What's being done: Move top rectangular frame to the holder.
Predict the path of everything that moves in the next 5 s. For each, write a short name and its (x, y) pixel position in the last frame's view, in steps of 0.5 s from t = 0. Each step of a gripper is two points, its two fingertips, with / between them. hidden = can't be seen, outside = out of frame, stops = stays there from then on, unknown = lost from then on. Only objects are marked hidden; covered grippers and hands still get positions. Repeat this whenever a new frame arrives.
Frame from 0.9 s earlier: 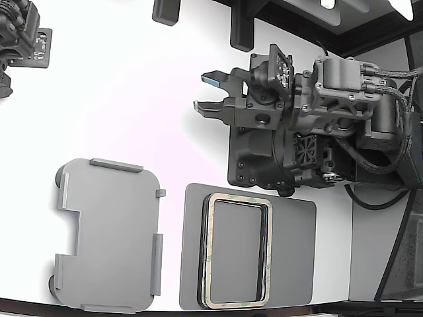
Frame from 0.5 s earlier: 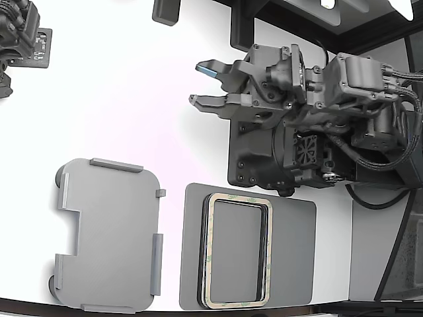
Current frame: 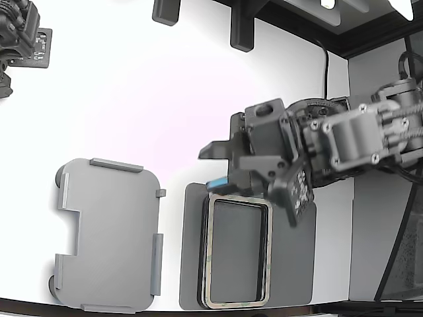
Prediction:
rectangular frame with beige tape: (238, 251) (238, 251) (238, 251) (238, 251) (238, 251) (238, 251) (238, 251) (239, 251) (245, 259) (252, 296) (188, 277)
right gripper: (207, 186)/(199, 156) (228, 251)/(212, 240) (218, 266)/(202, 261) (213, 278)/(199, 277) (212, 279)/(201, 278) (210, 278)/(202, 278) (208, 278)/(202, 277) (208, 277)/(203, 276) (213, 278)/(208, 277) (224, 287)/(220, 283) (192, 239)/(189, 238)

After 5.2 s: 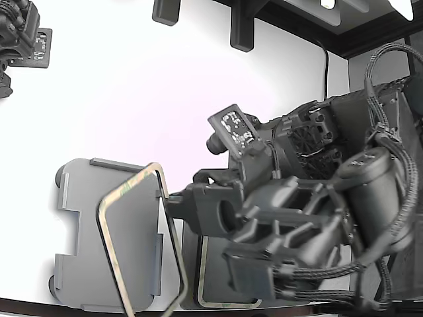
rectangular frame with beige tape: (144, 250) (104, 233) (108, 236) (112, 236) (112, 235) (113, 235) (113, 235) (111, 235) stops
right gripper: (168, 203)/(165, 206) (142, 209)/(138, 210) (146, 213)/(143, 214) (149, 212)/(145, 212) (149, 211)/(145, 211) (150, 211)/(147, 211) (151, 211)/(147, 211) (154, 211)/(145, 211) (150, 171)/(133, 178) (154, 124)/(132, 140) (176, 104)/(161, 125)

